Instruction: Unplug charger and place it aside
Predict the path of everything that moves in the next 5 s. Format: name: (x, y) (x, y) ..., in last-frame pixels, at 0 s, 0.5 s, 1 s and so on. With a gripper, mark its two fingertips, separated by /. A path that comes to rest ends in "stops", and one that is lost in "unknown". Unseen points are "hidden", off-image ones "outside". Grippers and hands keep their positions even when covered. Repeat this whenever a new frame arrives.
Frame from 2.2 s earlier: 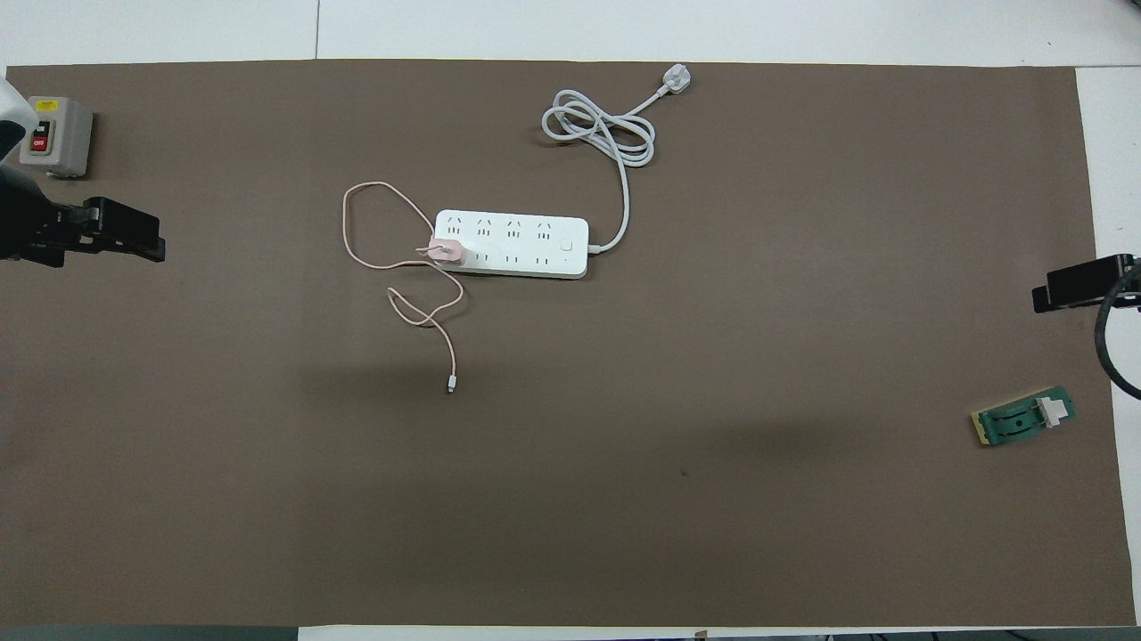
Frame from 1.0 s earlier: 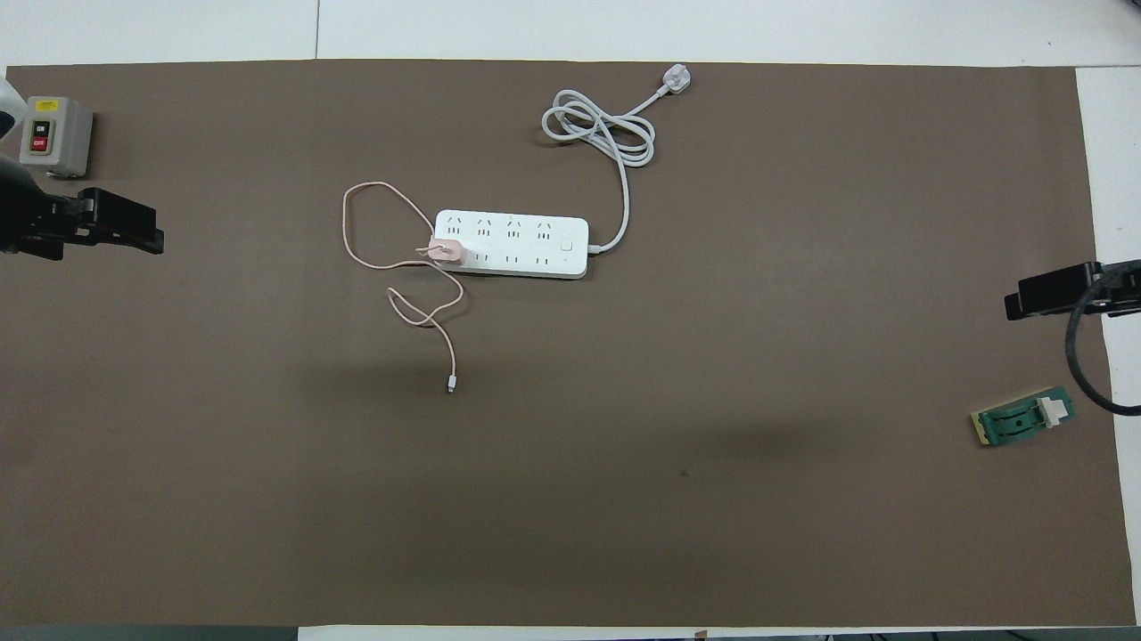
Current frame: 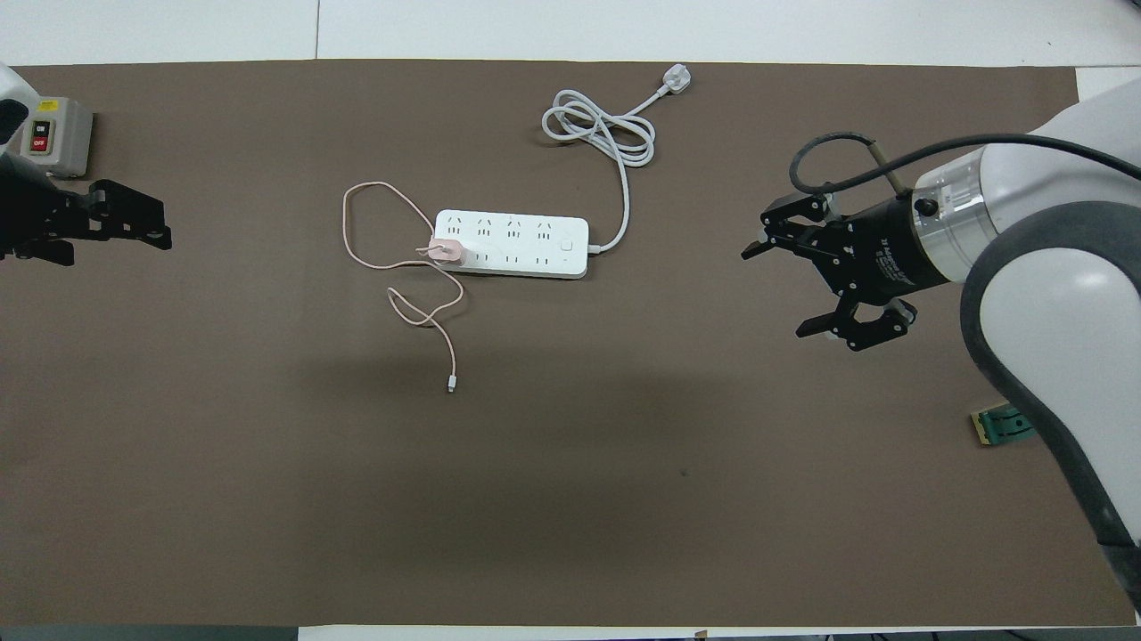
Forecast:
robot's left gripper: (159, 238)/(67, 254) (168, 233)/(79, 261) (190, 220)/(108, 262) (215, 203)/(148, 263) (243, 172)/(205, 249) (265, 148)/(239, 227) (265, 152)/(247, 230) (278, 149)/(262, 224) (278, 148)/(262, 222) (331, 164)/(321, 234) (369, 181)/(364, 249)
robot's right gripper: (801, 326)/(750, 257) (692, 301)/(667, 225) (645, 277)/(640, 203) (599, 279)/(613, 213) (571, 312)/(570, 246) (572, 311)/(560, 252) (574, 299)/(558, 237) (573, 269)/(558, 208) (565, 266)/(560, 206) (562, 268)/(558, 208) (551, 275)/(549, 215)

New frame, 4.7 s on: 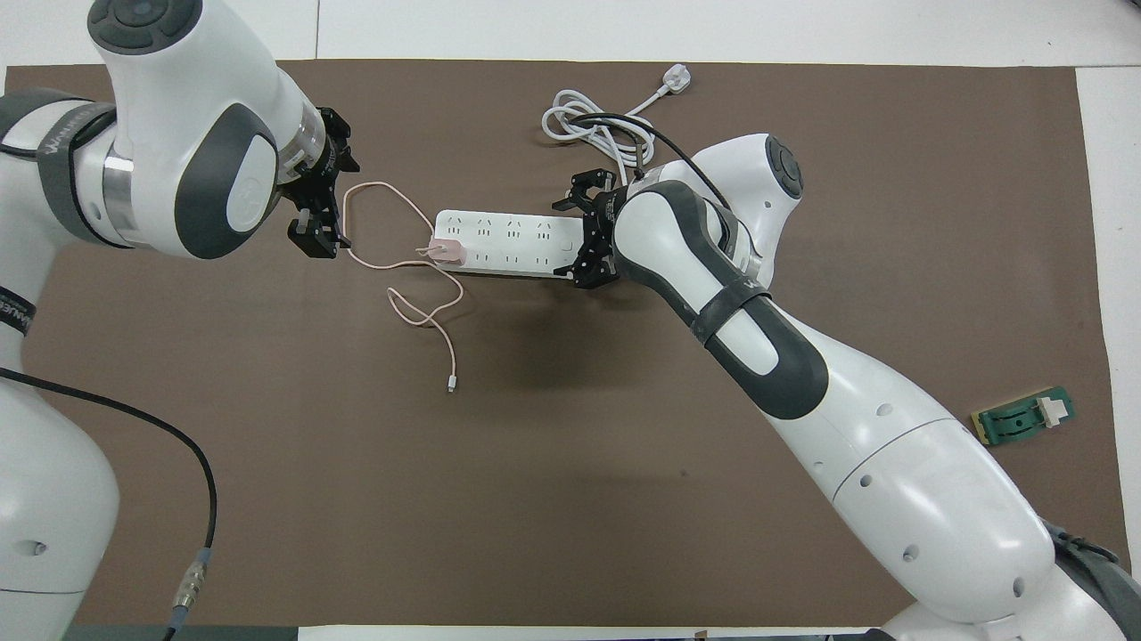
robot's left gripper: (347, 170)/(339, 240) (385, 187)/(379, 254) (421, 186)/(419, 253) (435, 193)/(434, 258) (445, 209)/(442, 272) (455, 221)/(452, 285) (446, 224)/(443, 288) (446, 225)/(443, 288) (448, 227)/(446, 286) (452, 235)/(450, 281) (453, 244)/(452, 264)

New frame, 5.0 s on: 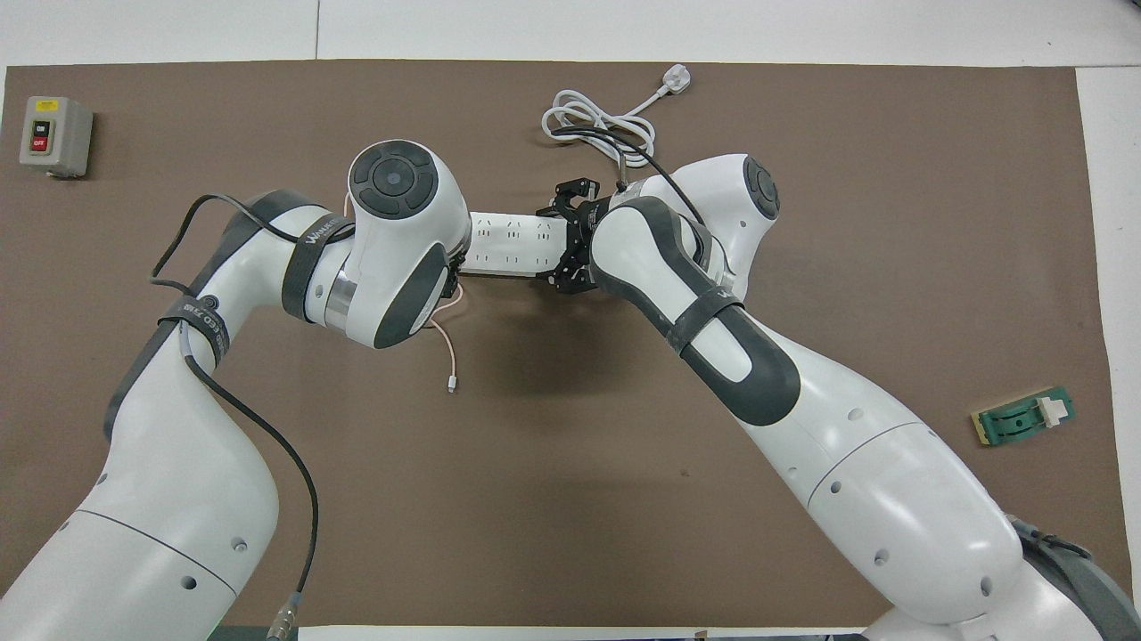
pink charger with cable: hidden hidden hidden (415, 251) (356, 255) (297, 269) (237, 312) (202, 343) (205, 352) (216, 357) (227, 363)
robot's left gripper: (453, 244)/(452, 264) (453, 243)/(451, 264) (432, 235)/(429, 256) (419, 246)/(410, 266) (342, 242)/(322, 258) (328, 263)/(306, 277) (257, 308)/(234, 318) (197, 352)/(176, 357) (219, 353)/(200, 359) (225, 360)/(207, 365) (235, 365)/(220, 368)
robot's right gripper: (541, 273)/(541, 218) (541, 273)/(541, 218) (541, 273)/(541, 218) (541, 277)/(541, 218) (539, 275)/(539, 215) (550, 250)/(542, 183) (645, 206)/(619, 141) (757, 196)/(719, 128) (747, 224)/(706, 158) (810, 247)/(765, 181) (946, 273)/(877, 231)

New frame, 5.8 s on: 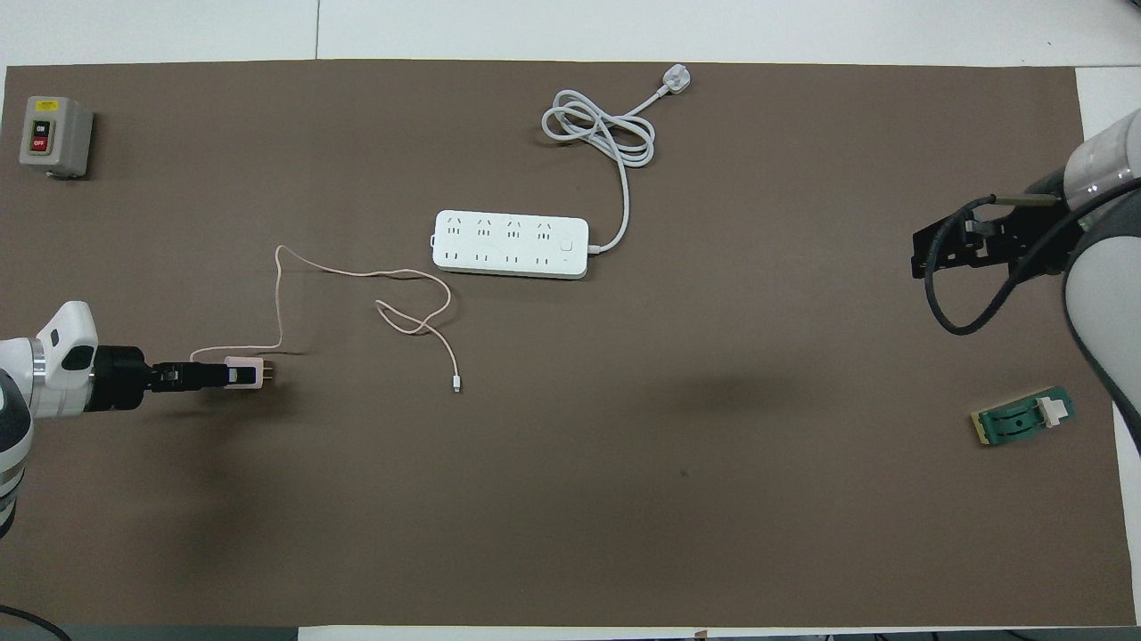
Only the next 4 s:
robot's left gripper: (249, 373)/(230, 375) (215, 346)/(185, 355) (122, 308)/(65, 337) (12, 261)/outside (31, 248)/outside (53, 246)/outside (130, 266)/(32, 279) (139, 266)/(43, 270) (137, 265)/(40, 270)
robot's right gripper: (1007, 272)/(917, 267) (1061, 314)/(965, 308) (1056, 297)/(962, 299) (1082, 290)/(988, 289) (1101, 295)/(1005, 294) (1121, 278)/(1022, 278) (1138, 275)/(1037, 273) outside/(1043, 262) outside/(1043, 262)

